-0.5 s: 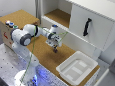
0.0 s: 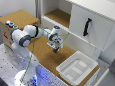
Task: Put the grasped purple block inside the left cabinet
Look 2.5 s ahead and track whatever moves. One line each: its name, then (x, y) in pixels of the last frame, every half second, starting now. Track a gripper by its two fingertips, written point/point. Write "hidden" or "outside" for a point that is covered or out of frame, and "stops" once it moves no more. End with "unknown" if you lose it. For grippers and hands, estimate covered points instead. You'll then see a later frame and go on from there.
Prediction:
dark purple block: (56, 51) (56, 51) (56, 51) (55, 50) (54, 47) (53, 42)
gripper: (59, 48)/(54, 46) (59, 50)/(54, 47) (58, 49)/(53, 46) (57, 49)/(55, 47) (56, 46)/(54, 45) (53, 35)/(51, 35)

